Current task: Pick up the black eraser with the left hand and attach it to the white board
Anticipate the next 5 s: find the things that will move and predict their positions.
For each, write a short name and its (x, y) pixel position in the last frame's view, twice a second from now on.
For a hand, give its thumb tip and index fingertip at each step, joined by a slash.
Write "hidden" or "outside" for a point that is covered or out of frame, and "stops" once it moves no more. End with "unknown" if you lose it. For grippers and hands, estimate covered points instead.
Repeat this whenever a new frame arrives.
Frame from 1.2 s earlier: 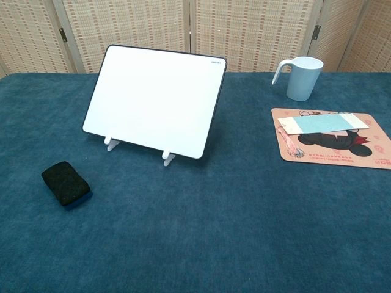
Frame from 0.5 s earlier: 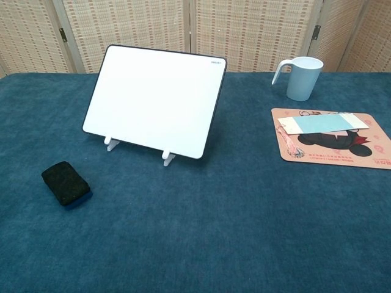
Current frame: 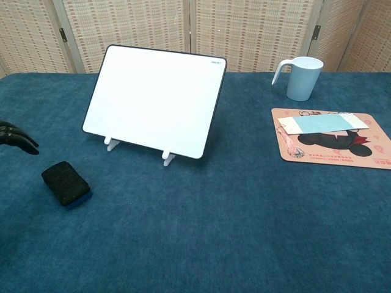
black eraser: (67, 186) (67, 186) (67, 186) (66, 186) (62, 180) (59, 152) (82, 95) (129, 89) (141, 94) (150, 99) (153, 100)
left robot hand: (0, 201)/(38, 153) (40, 204)/(84, 159) (54, 204)/(92, 167) (62, 203)/(92, 174) (64, 195)/(86, 172) (63, 163)/(78, 142) (89, 103)/(95, 77) (141, 96)/(144, 73) (154, 99)/(157, 79) (164, 103)/(166, 85) (166, 105)/(170, 84)

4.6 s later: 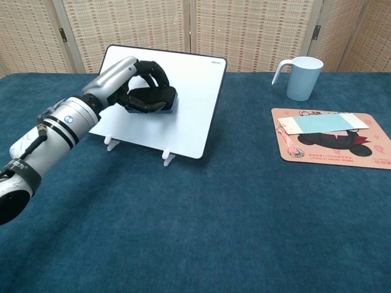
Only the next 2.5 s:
left robot hand: (166, 104)/(168, 85) (167, 105)/(170, 84) (168, 106)/(172, 82) (168, 103)/(171, 77) (158, 99)/(162, 67) (119, 100)/(126, 63)

